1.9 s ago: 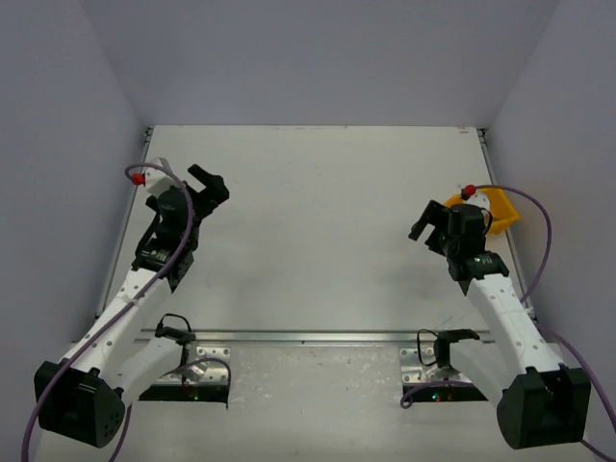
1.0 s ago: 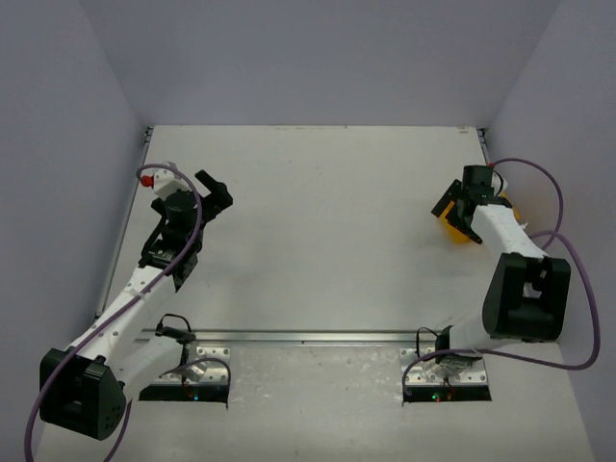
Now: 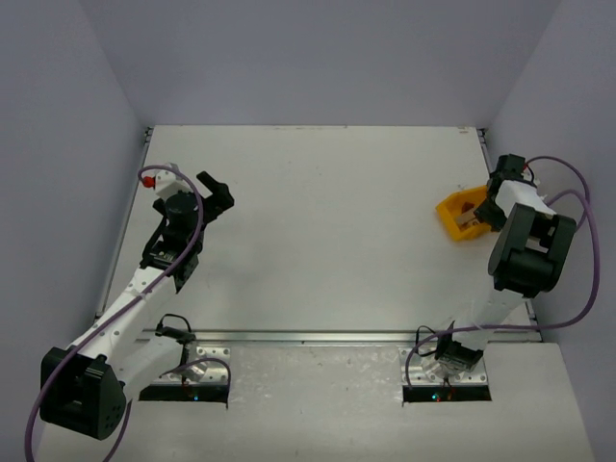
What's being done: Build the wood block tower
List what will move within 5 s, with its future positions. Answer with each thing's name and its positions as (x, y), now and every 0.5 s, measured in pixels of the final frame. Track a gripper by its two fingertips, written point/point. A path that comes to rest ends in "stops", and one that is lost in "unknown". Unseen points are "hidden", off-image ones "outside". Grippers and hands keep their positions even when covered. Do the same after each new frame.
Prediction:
yellow plastic bin: (469, 213) (464, 210) (416, 175) (364, 181) (355, 186) (345, 193) (338, 198) (332, 203) (334, 204) (362, 178) (432, 180)
wooden letter cube: (475, 223) (474, 220) hidden hidden hidden hidden (274, 234) stops
long light wooden plank: (468, 217) (464, 215) (428, 186) hidden hidden hidden hidden hidden (312, 244) stops
red-brown triangular block: (467, 207) (456, 213) (413, 187) (371, 194) hidden hidden hidden hidden hidden (357, 269) (357, 269)
robot's left gripper: (195, 200)/(225, 186) (195, 200)/(225, 186) (200, 202)/(230, 189) (200, 216)/(229, 201) (198, 223)/(227, 207) (194, 224)/(223, 207) (195, 225)/(224, 209) (210, 222)/(238, 208) (214, 216)/(241, 202) stops
robot's right gripper: (484, 222)/(492, 228) (487, 216)/(489, 217) (428, 159)/(430, 159) (372, 171)/(373, 169) (351, 179)/(352, 177) (335, 184)/(335, 183) (334, 190)/(334, 189) (317, 206)/(316, 205) (322, 209)/(321, 208) (349, 177)/(349, 175) (441, 164)/(442, 164)

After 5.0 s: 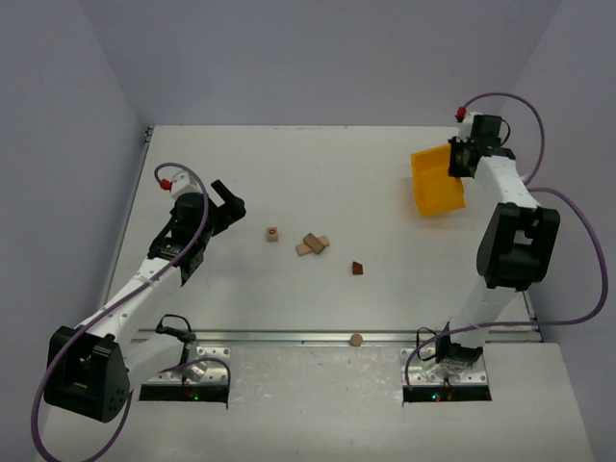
yellow plastic bin: (437, 180) (439, 192) stops
robot's left gripper: (213, 216)/(241, 202) (212, 217)/(241, 204) (213, 217)/(242, 204) (217, 201)/(246, 188) (225, 210)/(253, 200) (225, 209)/(253, 199) (227, 211)/(255, 201) (227, 211)/(255, 202) (227, 212)/(255, 202) (226, 211)/(254, 202) (223, 208)/(253, 199)
robot's right gripper: (449, 170)/(451, 170) (453, 192)/(454, 193) (439, 185)/(464, 196) (367, 179)/(396, 169) (339, 251)/(364, 234) (321, 247)/(340, 224) (312, 246)/(329, 221) (306, 248)/(318, 232) (313, 246)/(317, 240) (306, 238)/(306, 230) (316, 240)/(313, 232)

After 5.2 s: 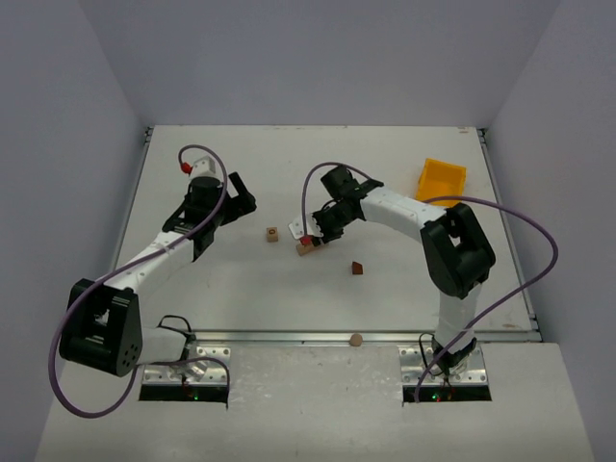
robot's right gripper: (316, 242)/(312, 234) (315, 243)/(312, 236) (314, 243)/(311, 236) (315, 245)/(312, 238) (316, 247)/(312, 239) (317, 248)/(312, 237) (318, 249)/(310, 231) (320, 247)/(312, 228) (321, 247)/(313, 227) (323, 243)/(314, 220) (325, 246)/(318, 214)

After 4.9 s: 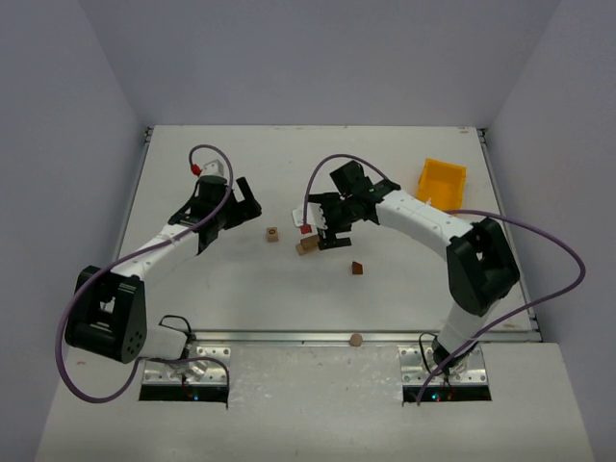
wooden letter cube: (272, 234) (272, 234) (272, 234) (272, 234) (272, 234) (272, 234) (293, 203) (326, 158) hidden hidden hidden
robot's left gripper: (231, 217)/(260, 208) (249, 227)/(278, 220) (261, 227)/(282, 224) (267, 229)/(281, 228) (268, 232)/(280, 231) (269, 231)/(276, 231) (287, 203)/(293, 205) (327, 156)/(329, 163) (316, 207)/(318, 213) (314, 232)/(316, 238) (316, 230)/(319, 236)
robot's right gripper: (325, 244)/(318, 215) (324, 212)/(337, 182) (368, 213)/(400, 203) (378, 228)/(410, 221) (382, 229)/(414, 223) (382, 229)/(415, 223) (384, 230)/(417, 224) (389, 232)/(422, 228) (404, 242)/(437, 238) (409, 245)/(442, 241) (410, 245)/(443, 242)

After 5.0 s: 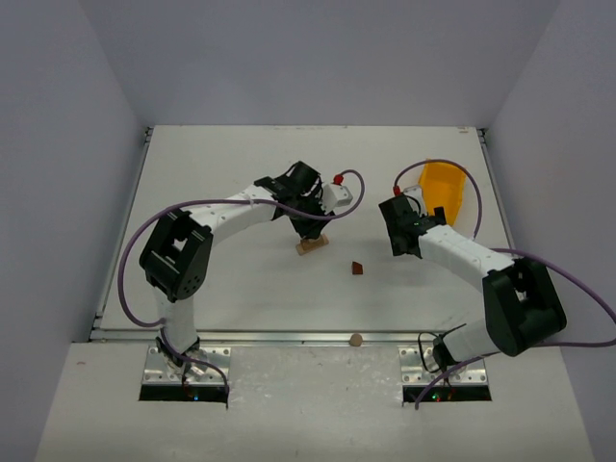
robot's left gripper: (316, 230)/(319, 236) (315, 234)/(318, 239) (315, 233)/(317, 238) (315, 232)/(318, 238) (315, 234)/(318, 240) (315, 232)/(319, 242) (312, 227)/(321, 248) (321, 187)/(337, 214) (293, 94)/(328, 102) (254, 179)/(286, 174) (222, 194)/(254, 183)
robot's right gripper: (410, 245)/(443, 243) (410, 245)/(443, 243) (410, 245)/(443, 243) (410, 245)/(443, 243) (410, 246)/(443, 243) (411, 247)/(444, 244) (411, 249)/(444, 245) (408, 245)/(442, 244) (400, 250)/(434, 252) (391, 266)/(425, 268) (356, 324)/(386, 314)

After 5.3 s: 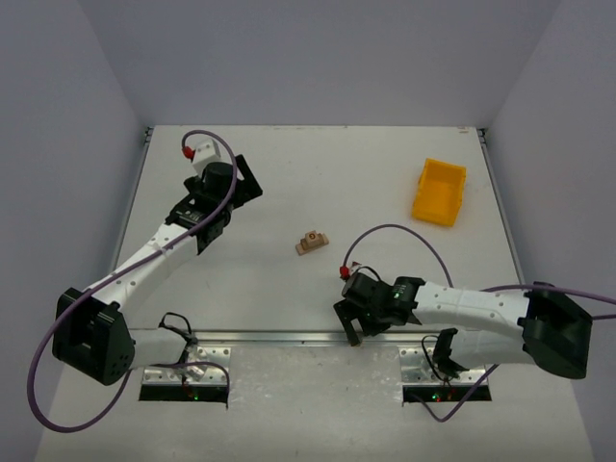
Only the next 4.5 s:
robot's left gripper: (221, 193)/(253, 181) (220, 195)/(252, 183) (219, 195)/(252, 183) (213, 194)/(245, 181) (205, 190)/(236, 176) stops
robot's right gripper: (349, 339)/(378, 327) (354, 343)/(368, 337) (353, 338)/(360, 334) (333, 276)/(340, 272) (303, 229)/(310, 225) (304, 232)/(310, 227) (307, 233)/(313, 228) stops

